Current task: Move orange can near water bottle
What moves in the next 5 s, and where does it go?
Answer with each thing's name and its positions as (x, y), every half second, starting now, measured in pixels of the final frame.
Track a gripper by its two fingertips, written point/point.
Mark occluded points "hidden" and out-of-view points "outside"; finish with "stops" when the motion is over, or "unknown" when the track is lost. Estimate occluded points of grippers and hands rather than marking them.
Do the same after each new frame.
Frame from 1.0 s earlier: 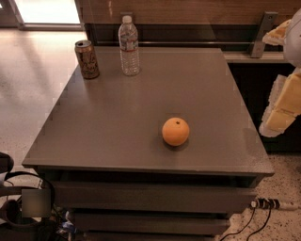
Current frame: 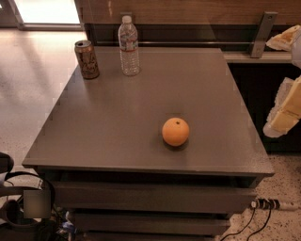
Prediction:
robot gripper: (267, 132)/(267, 43) (252, 137)/(253, 53) (230, 139)/(231, 58) (211, 141)/(212, 66) (197, 145)/(198, 76) (186, 149)/(187, 85) (177, 156)/(178, 94) (170, 156)/(175, 104) (164, 146)/(167, 116) (162, 142)/(166, 117) (162, 140)/(165, 118)

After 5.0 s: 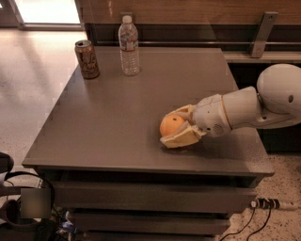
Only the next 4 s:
orange fruit: (173, 128) (179, 112) (186, 86) (186, 65) (172, 61) (163, 64) (156, 64) stops
robot gripper: (162, 140)/(165, 118) (167, 123)/(171, 103) (174, 95)/(179, 79) (174, 74)/(179, 60) (161, 69)/(166, 57) (153, 70)/(157, 59) (145, 70)/(150, 59) (144, 70)/(149, 59) (142, 73)/(149, 58)

